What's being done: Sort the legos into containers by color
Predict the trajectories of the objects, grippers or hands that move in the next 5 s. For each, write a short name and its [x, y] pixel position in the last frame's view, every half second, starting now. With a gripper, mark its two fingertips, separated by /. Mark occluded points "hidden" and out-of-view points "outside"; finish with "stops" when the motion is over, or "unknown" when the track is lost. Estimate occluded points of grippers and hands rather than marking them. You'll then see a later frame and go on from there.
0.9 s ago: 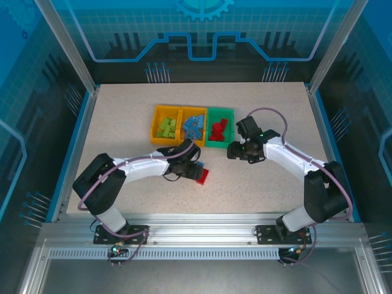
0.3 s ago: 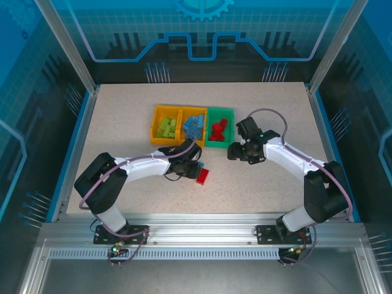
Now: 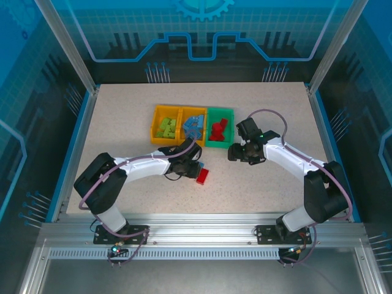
red rectangular lego brick: [203, 176] [203, 176] [203, 176] [203, 176] [203, 176] [203, 176] [206, 173] [215, 148] [222, 120] [222, 123] [221, 126]
robot's left gripper: [192, 171]/[196, 172] [201, 151]/[205, 152] [214, 129]/[217, 130] [215, 125]/[221, 126] [203, 123]/[222, 126] [169, 129]/[190, 127] [156, 142]/[176, 140] [154, 156]/[175, 154] [164, 163]/[185, 164] [170, 165]/[189, 173] [176, 165]/[192, 172]
robot's right gripper: [232, 156]/[245, 158] [233, 156]/[246, 158] [235, 157]/[248, 159] [236, 157]/[249, 159] [220, 166]/[236, 167] [197, 175]/[214, 177] [201, 177]/[208, 177] [213, 138]/[220, 139] [222, 119]/[229, 118] [220, 119]/[232, 118] [225, 126]/[238, 124]

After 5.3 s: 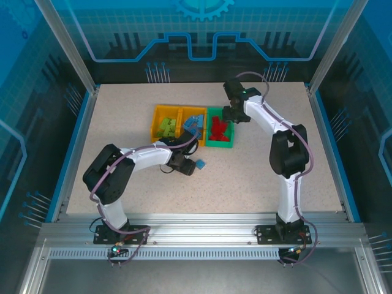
blue square lego brick: [200, 164] [200, 164] [200, 164] hidden hidden hidden hidden [195, 128] stops
robot's left gripper: [178, 166]/[189, 170] [173, 158]/[184, 162] [157, 120]/[168, 120] [158, 120]/[171, 119] [156, 121]/[175, 118] [149, 129]/[169, 124] [144, 144]/[164, 139] [137, 144]/[158, 139] [126, 143]/[148, 139] [126, 143]/[148, 142] [123, 140]/[144, 138]
robot's right gripper: [228, 120]/[241, 119] [225, 125]/[239, 124] [203, 154]/[215, 147] [194, 168]/[205, 159] [198, 165]/[202, 161] [193, 134]/[198, 132] [188, 115]/[197, 114] [202, 118]/[221, 116] [257, 132]/[279, 132] [259, 142]/[281, 141] [255, 138]/[276, 137]

